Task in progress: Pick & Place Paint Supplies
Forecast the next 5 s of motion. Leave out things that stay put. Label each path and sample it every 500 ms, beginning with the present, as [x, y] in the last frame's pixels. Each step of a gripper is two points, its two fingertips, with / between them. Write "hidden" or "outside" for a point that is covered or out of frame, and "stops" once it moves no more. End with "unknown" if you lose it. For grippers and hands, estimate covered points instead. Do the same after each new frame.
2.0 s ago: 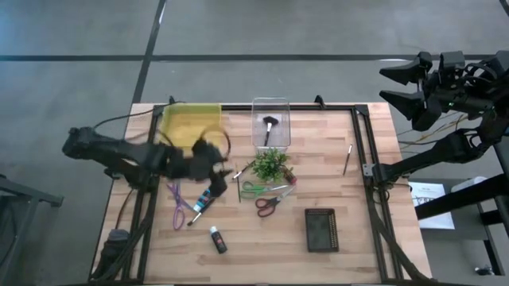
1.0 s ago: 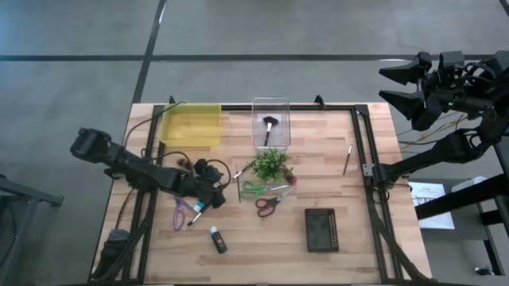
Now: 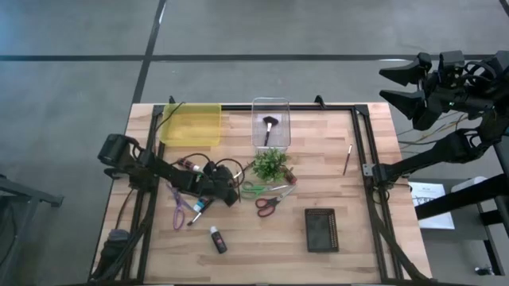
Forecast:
slim black paintbrush with silver ferrule: [244, 169] [248, 155] [252, 141] [261, 124] [274, 116] [272, 123] [272, 130] stops
robot's left gripper: [232, 176]/[236, 182] [233, 181]/[233, 181] [224, 176]/[224, 176] [254, 137]/[254, 137] [269, 129]/[269, 129] [268, 132]/[268, 132] [266, 130]/[269, 131] [258, 119]/[263, 122] [222, 145]/[229, 146] [227, 166]/[234, 165] [231, 166]/[236, 165]

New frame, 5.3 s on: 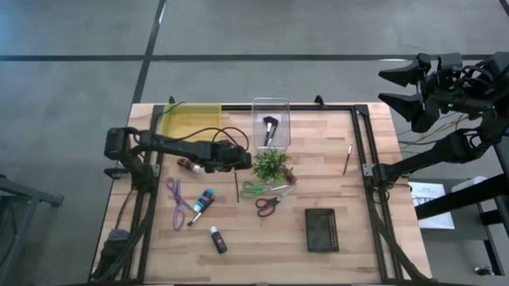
thin all-black paintbrush: [237, 187] [237, 187] [237, 187] [237, 187] [237, 187] [237, 183] [238, 177] [243, 165] [254, 142] [266, 120] [271, 128]
robot's left gripper: [233, 165]/[239, 164] [231, 164]/[237, 164] [231, 161]/[237, 161] [232, 161]/[238, 162] [232, 164]/[237, 165] [233, 165]/[233, 166] [237, 162]/[237, 162] [245, 150]/[245, 150] [255, 126]/[255, 126] [272, 110]/[272, 110] [274, 119]/[274, 119]

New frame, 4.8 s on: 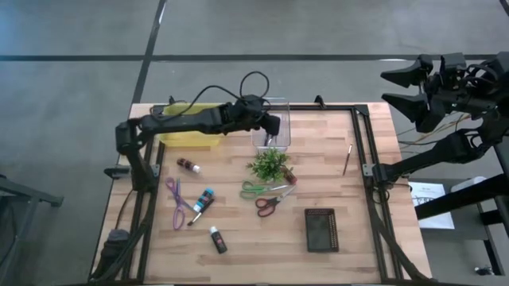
robot's left gripper: [274, 118]/[274, 118] [273, 119]/[274, 120] [270, 117]/[276, 119] [262, 98]/[268, 101] [227, 77]/[233, 81] [219, 86]/[225, 91] [219, 88]/[225, 93] [218, 86]/[224, 91] stops
robot's right gripper: [381, 95]/[379, 76] [380, 96]/[379, 76] [379, 97]/[378, 78] [365, 107]/[369, 93] [334, 114]/[351, 107] [333, 133]/[351, 130] [332, 144]/[348, 145] [331, 144]/[347, 147] [335, 147]/[350, 151] [333, 148]/[348, 153] [327, 142]/[342, 146]

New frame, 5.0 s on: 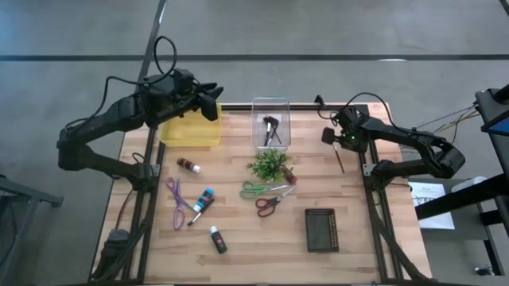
fine silver-tipped paintbrush: [338, 158] [338, 158] [338, 158] [338, 158] [337, 154] [329, 144] [318, 131] [290, 119] [276, 125] [268, 131] [263, 131]
robot's right gripper: [327, 142]/[342, 146] [325, 139]/[339, 141] [322, 139]/[336, 140] [322, 142]/[334, 142] [328, 144]/[332, 144] [329, 141]/[329, 141] [322, 110]/[322, 110] [280, 88]/[280, 88] [264, 102]/[264, 102] [266, 108]/[266, 108] [264, 109]/[268, 108]

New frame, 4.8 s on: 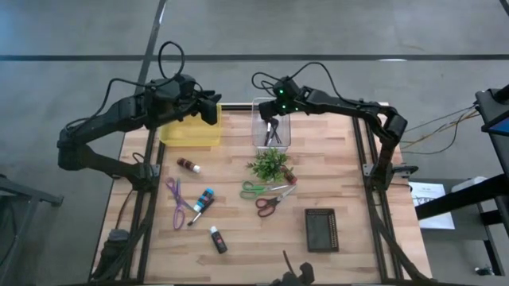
thick black paintbrush with silver ferrule: [201, 212] [201, 212] [201, 212] [201, 212] [201, 212] [201, 212] [201, 212] [202, 215] [206, 217] [232, 180] [263, 133]
robot's left gripper: [215, 92]/[221, 95] [217, 105]/[223, 110] [203, 174]/[204, 183] [177, 221]/[182, 228] [184, 218]/[188, 225] [187, 219]/[190, 226] [188, 220]/[192, 226] [188, 227]/[188, 227] [190, 232]/[190, 232] [219, 178]/[219, 178] [254, 128]/[254, 128]
robot's right gripper: [266, 108]/[267, 108] [264, 105]/[271, 102] [277, 93]/[283, 91] [293, 86]/[299, 84] [294, 84]/[300, 82] [294, 85]/[300, 82] [294, 85]/[300, 82] [295, 84]/[301, 82] [302, 82]/[307, 79] [305, 81]/[309, 78] [312, 82]/[316, 78]

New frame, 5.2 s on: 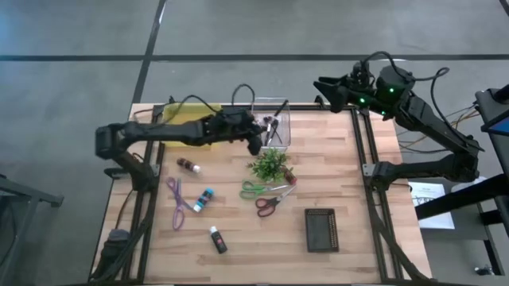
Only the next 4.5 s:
thick black paintbrush with silver ferrule: [275, 114] [275, 114] [274, 122] [273, 132] [276, 135] stops
robot's left gripper: [265, 128]/[265, 128] [269, 128]/[269, 128] [268, 129]/[269, 129] [267, 128]/[270, 130] [266, 117]/[269, 120] [256, 103]/[259, 107] [253, 102]/[256, 106] [255, 107]/[258, 111] stops
robot's right gripper: [315, 83]/[319, 79] [315, 85]/[319, 81] [315, 86]/[319, 81] [315, 86]/[319, 81] [313, 97]/[317, 92] [308, 142]/[313, 134] [296, 168]/[302, 162] [295, 181]/[301, 175] [291, 185]/[297, 178] [290, 184]/[296, 178]

